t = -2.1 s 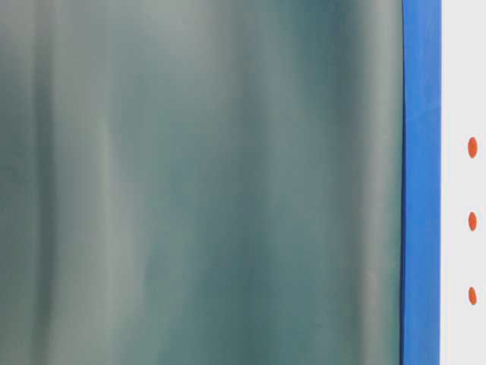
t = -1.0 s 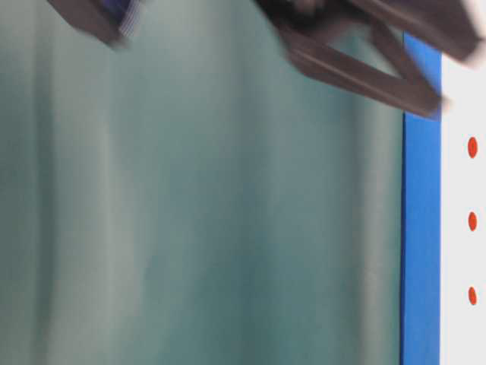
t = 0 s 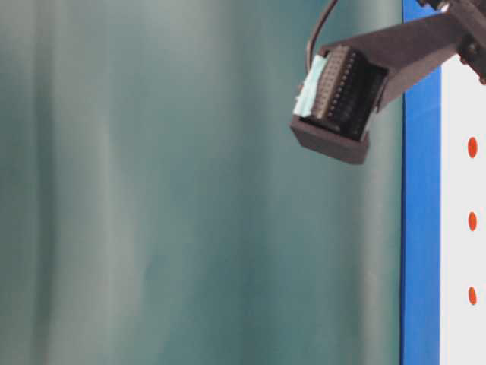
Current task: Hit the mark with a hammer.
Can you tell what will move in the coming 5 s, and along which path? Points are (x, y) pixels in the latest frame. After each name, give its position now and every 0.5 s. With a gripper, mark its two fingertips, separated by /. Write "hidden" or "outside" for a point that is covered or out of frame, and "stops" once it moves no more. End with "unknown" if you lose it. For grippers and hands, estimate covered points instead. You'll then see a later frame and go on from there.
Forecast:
wooden mallet: hidden hidden (481, 360) (360, 282) (317, 255) (279, 261) (248, 267) (233, 269) (227, 270) stops
robot's left gripper: outside outside outside outside outside outside outside outside outside (192, 360)/outside (197, 318)/(130, 335)
robot's right gripper: outside outside outside (353, 170)/(356, 174) (315, 208)/(315, 206) (293, 215)/(289, 214) (250, 228)/(240, 228) (244, 229)/(233, 229) (239, 230)/(228, 230) stops

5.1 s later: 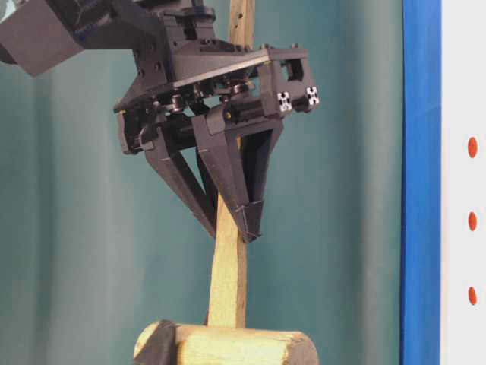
wooden mallet: (229, 270) (233, 269) (255, 270) (300, 271) (301, 274) (301, 273) (301, 270) (305, 265) (308, 260) (315, 242) (317, 226)
robot's left gripper: (192, 320)/(134, 335) (185, 322)/(147, 332) (188, 323)/(151, 333) (214, 330)/(209, 348) (211, 331)/(210, 351) (211, 331)/(210, 351) (209, 331)/(209, 351) (212, 332)/(212, 354) (214, 346)/outside outside outside
robot's right gripper: (240, 229)/(230, 229) (242, 228)/(232, 228) (285, 221)/(227, 221) (285, 200)/(246, 202) (346, 199)/(311, 196) (362, 211)/(329, 203) (341, 209)/(338, 208) (339, 210)/(337, 209) (341, 186)/(340, 185) (349, 122)/(348, 122) (350, 140)/(349, 139)

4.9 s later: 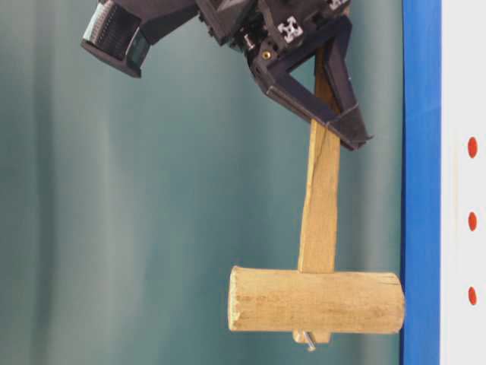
wooden mallet: (320, 228) (324, 222) (382, 226) (392, 218) (388, 184) (387, 158) (374, 143) (300, 92) (400, 82) (357, 93) (314, 121)
robot's right gripper: (353, 137)/(352, 136) (342, 145)/(342, 144) (430, 148)/(428, 146) (399, 145)/(398, 143) (343, 83)/(342, 83) (430, 67)/(428, 66) (397, 66)/(396, 66) (325, 1)/(325, 1) outside outside (348, 13)/(348, 13)

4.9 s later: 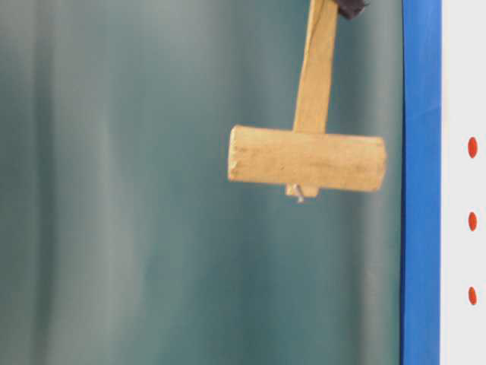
wooden mallet: (313, 100) (322, 224) (328, 249) (330, 259) (330, 259) (331, 259) (335, 261) (348, 267) (381, 277) (390, 280) (368, 276)
robot's left gripper: outside outside outside outside (256, 314)/(248, 335) (257, 304)/(254, 318) (255, 306)/(256, 318) (260, 307)/(261, 319) (302, 316)/(276, 311) (340, 333)/(296, 309) (314, 320)/(264, 299)
robot's right gripper: (350, 4)/(350, 5) (354, 122)/(353, 121) (359, 173)/(358, 172) (359, 173)/(358, 172) (358, 174)/(357, 173) (359, 173)/(358, 172) (360, 173)/(359, 172) (363, 179)/(353, 169) (344, 194)/(329, 183) (339, 197)/(322, 188) (413, 201)/(378, 192)

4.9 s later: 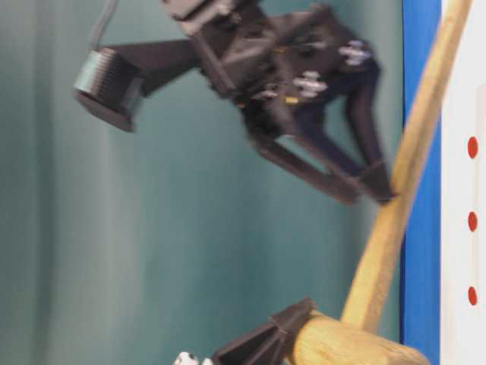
wooden mallet: (374, 278) (350, 270) (348, 270) (347, 270) (349, 267) (351, 251) (354, 236) (375, 238) (445, 274) hidden hidden
robot's left gripper: (327, 325)/(280, 302) (304, 321)/(253, 300) (304, 321)/(253, 300) (309, 324)/(249, 299) (313, 341)/(233, 310) outside outside outside outside stops
robot's right gripper: (378, 199)/(351, 191) (413, 202)/(394, 198) (408, 199)/(403, 199) (408, 200)/(403, 199) (398, 192)/(393, 192) (378, 115)/(374, 116) (378, 101)/(375, 102) (408, 101)/(406, 103) outside outside outside

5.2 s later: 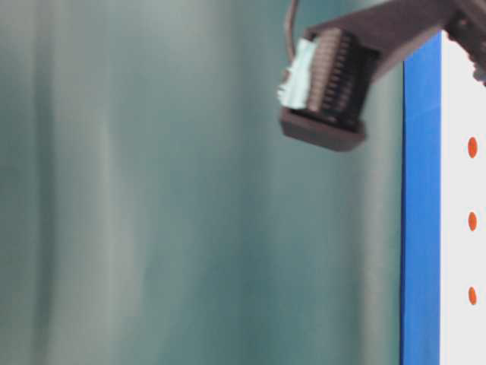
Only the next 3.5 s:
robot's right gripper: outside outside outside outside (484, 142)/(448, 163) (373, 165)/(364, 158) (293, 61)/(297, 74) outside

